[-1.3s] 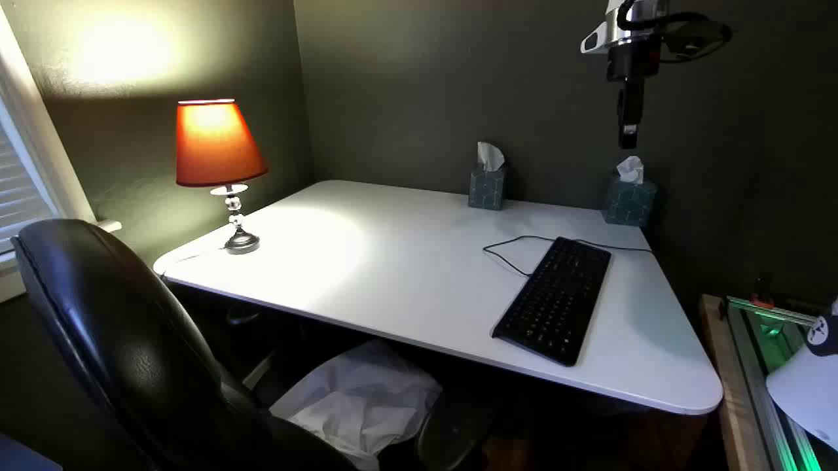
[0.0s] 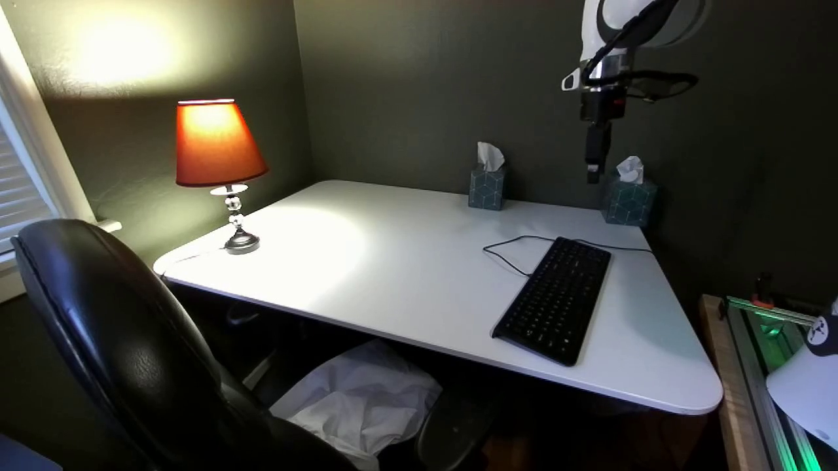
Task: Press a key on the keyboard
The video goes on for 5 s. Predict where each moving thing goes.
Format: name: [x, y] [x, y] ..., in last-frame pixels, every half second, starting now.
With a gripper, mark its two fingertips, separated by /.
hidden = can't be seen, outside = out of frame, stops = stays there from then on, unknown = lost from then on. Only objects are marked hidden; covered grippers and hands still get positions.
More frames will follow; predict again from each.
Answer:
gripper: [599, 174]/[594, 184] [586, 209]/[580, 223] [592, 238]/[589, 244] [595, 251]/[595, 251] [594, 255]/[594, 255] [592, 261]/[592, 261] [590, 263]/[590, 263] stops

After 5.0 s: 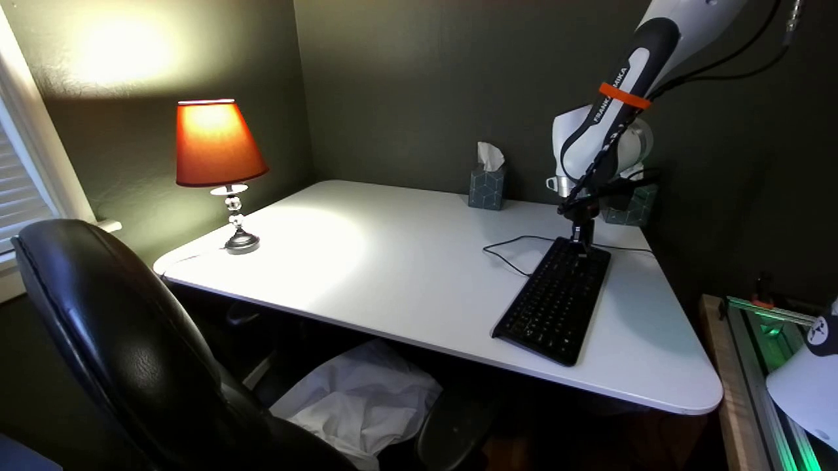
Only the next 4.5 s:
gripper: [585, 264]/[585, 264] [586, 259]/[586, 259] [589, 253]/[586, 259] [596, 239]/[587, 254] [602, 229]/[592, 244] [606, 218]/[596, 233] [612, 210]/[602, 225] [617, 193]/[606, 207] [627, 172]/[615, 183] [630, 166]/[619, 177]

